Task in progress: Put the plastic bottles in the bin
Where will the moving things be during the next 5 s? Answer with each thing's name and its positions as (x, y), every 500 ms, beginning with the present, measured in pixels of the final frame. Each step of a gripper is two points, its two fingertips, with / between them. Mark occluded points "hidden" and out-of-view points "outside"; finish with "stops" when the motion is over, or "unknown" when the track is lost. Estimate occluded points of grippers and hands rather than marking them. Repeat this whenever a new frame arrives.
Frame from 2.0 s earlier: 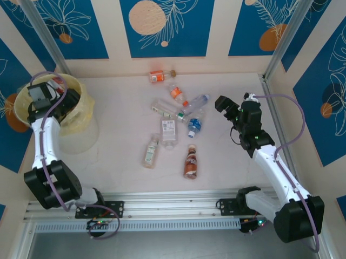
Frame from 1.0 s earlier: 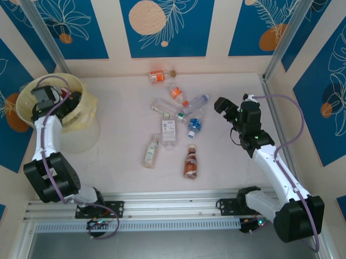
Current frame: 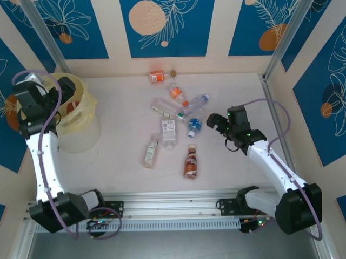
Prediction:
brown coffee bottle: (191, 163) (191, 163) (191, 163) (191, 163) (192, 163) (189, 143) (186, 124) (176, 122) (172, 122) stops
robot's left gripper: (51, 95)/(67, 81) (102, 86)/(120, 80) (131, 92)/(145, 91) (131, 94)/(145, 93) (130, 96)/(144, 95) (137, 102)/(150, 100) (164, 112)/(174, 114) (174, 108)/(179, 110) stops
robot's right gripper: (213, 118)/(229, 128) (196, 147)/(214, 154) (184, 163)/(203, 165) (180, 172)/(198, 172) (185, 174)/(196, 174) (185, 158)/(196, 157) (180, 137)/(189, 133) (169, 137)/(176, 132) (166, 137)/(173, 133) stops

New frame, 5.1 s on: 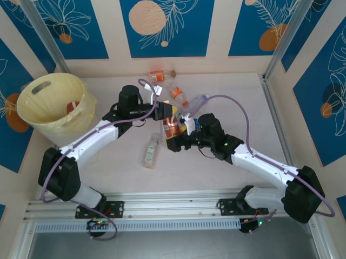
brown coffee bottle: (171, 122) (166, 121) (143, 102) (97, 76) (57, 83) (47, 105) (45, 107) (53, 107) (61, 107) stops
robot's left gripper: (174, 107)/(177, 108) (168, 105)/(172, 106) (141, 85)/(148, 86) (84, 54)/(94, 54) (44, 62)/(53, 61) (38, 92)/(45, 91) (28, 97)/(46, 96) (21, 92)/(44, 90) (33, 84)/(58, 77) (85, 68)/(107, 64) (142, 98)/(160, 102)
robot's right gripper: (165, 138)/(176, 130) (181, 126)/(197, 118) (191, 124)/(209, 121) (190, 121)/(208, 119) (188, 120)/(206, 118) (188, 120)/(206, 119) (188, 120)/(206, 119) (188, 120)/(206, 119) (188, 121)/(206, 120) (192, 119)/(210, 119) (195, 119)/(212, 121)

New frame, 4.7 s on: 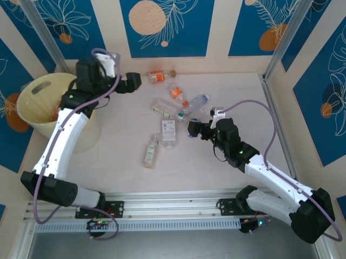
slim clear bottle with pale label: (151, 152) (151, 152) (151, 152) (151, 152) (150, 151) (150, 144) (149, 129) (146, 103) (125, 77) (86, 72) hidden
robot's left gripper: (119, 75)/(138, 75) (147, 121)/(164, 128) (143, 150)/(161, 156) (146, 149)/(161, 153) (148, 152)/(157, 155) (147, 147)/(157, 151) (145, 130)/(155, 132) (144, 110)/(154, 110) (124, 82)/(136, 83) (78, 74)/(92, 72) (46, 91)/(58, 85)
robot's right gripper: (193, 119)/(211, 120) (195, 119)/(213, 122) (196, 121)/(214, 124) (197, 122)/(215, 125) (198, 122)/(215, 125) (196, 123)/(213, 125) (185, 124)/(202, 122) (176, 116)/(192, 111) (170, 110)/(186, 104) (168, 108)/(184, 101) (167, 110)/(183, 103)

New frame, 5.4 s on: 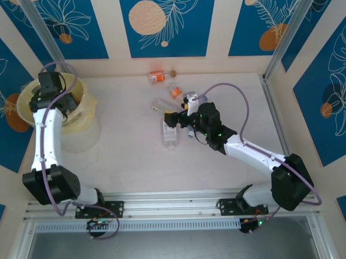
blue-label bottle: (196, 122) (196, 122) (196, 122) (196, 122) (196, 123) (197, 123) (196, 121) (182, 115) (169, 110) (164, 109) (163, 109)
robot's left gripper: (54, 107)/(68, 102) (49, 107)/(71, 98) (51, 102)/(73, 93) (55, 95)/(77, 84) (94, 82)/(109, 76) (117, 87)/(131, 83) (129, 90)/(144, 87) (154, 99)/(168, 97) (163, 100)/(174, 97) (166, 99)/(172, 97) (164, 99)/(171, 97)
robot's right gripper: (166, 110)/(183, 104) (166, 110)/(182, 104) (166, 109)/(183, 104) (183, 107)/(201, 109) (189, 119)/(204, 123) (192, 122)/(205, 126) (195, 124)/(206, 126) (181, 114)/(191, 113) (163, 114)/(171, 111) (157, 114)/(165, 111) (162, 118)/(174, 110)

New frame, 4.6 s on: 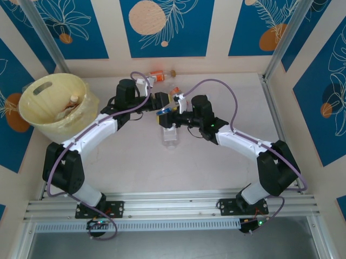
blue-label bottle: (164, 109) (162, 109) (149, 106) (123, 79) (74, 71) (52, 94) hidden hidden hidden (70, 103) (70, 103)
robot's left gripper: (166, 99)/(172, 97) (163, 99)/(170, 97) (148, 95)/(157, 93) (114, 63)/(128, 63) (53, 57)/(70, 53) (33, 90)/(44, 80) (47, 92)/(59, 75) (45, 86)/(59, 69) (82, 70)/(105, 63) (141, 86)/(163, 91) (153, 119)/(172, 119)
robot's right gripper: (157, 115)/(165, 111) (165, 117)/(177, 109) (181, 111)/(198, 108) (184, 108)/(200, 107) (184, 108)/(201, 108) (183, 109)/(199, 109) (183, 110)/(199, 109) (182, 109)/(199, 109) (188, 109)/(205, 111) (192, 109)/(208, 113) (195, 109)/(212, 114)

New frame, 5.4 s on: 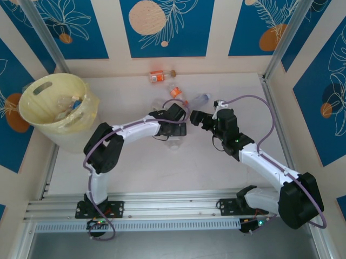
square clear bottle with white label: (173, 133) (172, 132) (171, 132) (170, 132) (168, 129) (160, 116) (144, 96) (118, 78) (43, 89) (35, 97) (45, 103)
robot's left gripper: (164, 130)/(183, 129) (165, 130)/(183, 129) (163, 126)/(181, 128) (164, 126)/(178, 129) (165, 125)/(179, 128) (156, 111)/(171, 113) (139, 97)/(155, 98) (105, 72)/(126, 72) (30, 89)/(50, 77) (29, 110)/(44, 96) (30, 116)/(47, 99)
robot's right gripper: (196, 110)/(212, 115) (198, 111)/(215, 116) (199, 112)/(215, 117) (201, 113)/(217, 119) (200, 113)/(217, 118) (191, 113)/(207, 112) (184, 117)/(198, 109) (182, 118)/(196, 109) (178, 116)/(192, 107) (176, 117)/(189, 107) (171, 116)/(185, 106)

